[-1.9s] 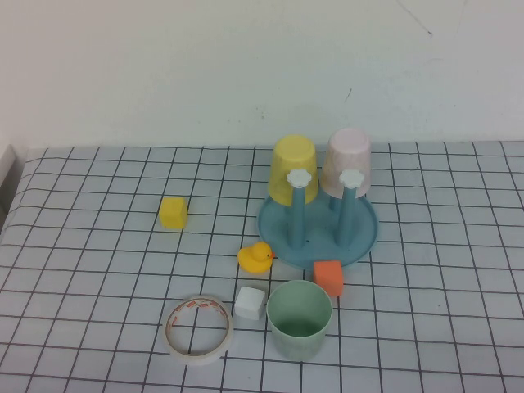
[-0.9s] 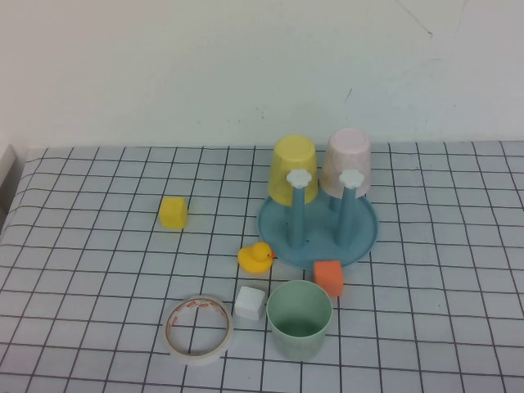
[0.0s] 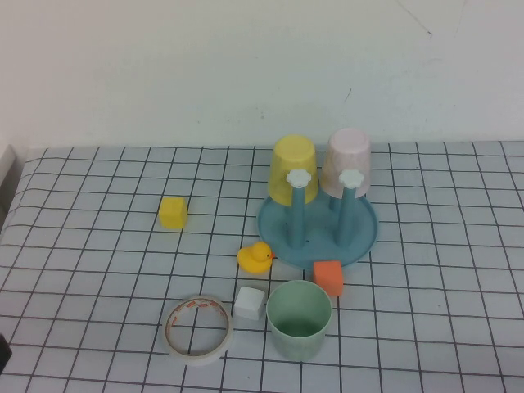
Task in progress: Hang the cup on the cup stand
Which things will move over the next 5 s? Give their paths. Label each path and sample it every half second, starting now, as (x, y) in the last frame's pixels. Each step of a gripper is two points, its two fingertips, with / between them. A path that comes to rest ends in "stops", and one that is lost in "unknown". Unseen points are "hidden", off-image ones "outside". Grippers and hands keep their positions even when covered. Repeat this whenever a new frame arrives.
green cup: (299, 320) (299, 320) (299, 320) (299, 320) (299, 321) (299, 310) (281, 263) (259, 255) (271, 172) (285, 179) (280, 175)
robot's left gripper: outside (64, 273)/(64, 273) (174, 269)/(174, 269) (263, 261)/(293, 289) (267, 298)/(295, 320) (287, 303)/(288, 304) (261, 246)/(261, 247) (238, 218)/(238, 219) (242, 135)/(243, 135) (254, 148)/(255, 149) (243, 144)/(244, 144)
robot's right gripper: outside outside outside outside outside outside outside outside outside (499, 167)/(490, 210) (321, 127)/(338, 164)

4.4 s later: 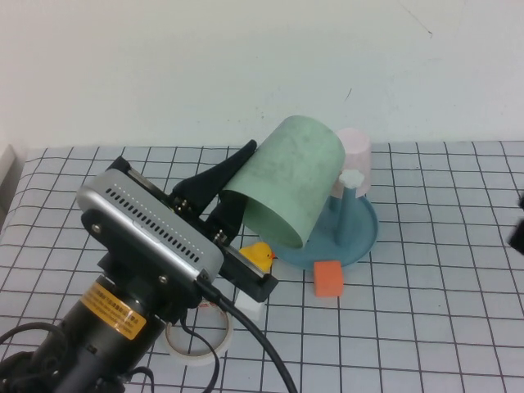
green cup: (286, 180) (281, 176) (277, 172) (273, 169) (268, 148) (282, 100) (299, 111) (305, 134) (304, 151) (305, 154) (305, 157)
robot's left gripper: (254, 149)/(255, 149) (244, 144)/(245, 145) (238, 143)/(239, 144) (237, 141)/(238, 142) (216, 127)/(243, 141) (180, 132)/(233, 164) (141, 286)/(142, 286) (115, 365)/(116, 366) (97, 360)/(98, 360) (95, 360)/(95, 360) (84, 367)/(84, 368)
robot's right gripper: outside/(517, 234) (341, 133)/(356, 170) (263, 120)/(286, 156) (250, 121)/(272, 153) (248, 113)/(270, 142) (253, 50)/(285, 49) (278, 89)/(316, 71) (283, 121)/(319, 103) (278, 140)/(312, 122) (275, 156)/(308, 137) (285, 137)/(321, 122)

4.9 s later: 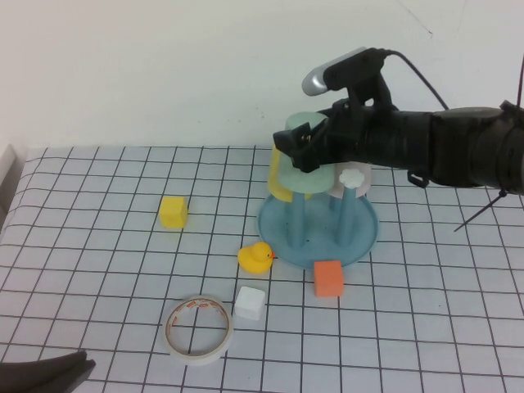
green cup: (306, 153) (302, 171) (298, 189) (293, 200) stops
robot's left gripper: (85, 364)/(85, 364) (84, 370)/(84, 370) (82, 368)/(82, 368) (79, 371)/(79, 371) (7, 371)/(7, 371) outside outside stops
robot's right gripper: (281, 140)/(315, 123) (288, 133)/(326, 124) (272, 151)/(308, 137) (270, 159)/(308, 143) (322, 51)/(323, 50) (475, 122)/(475, 122) outside outside outside outside outside

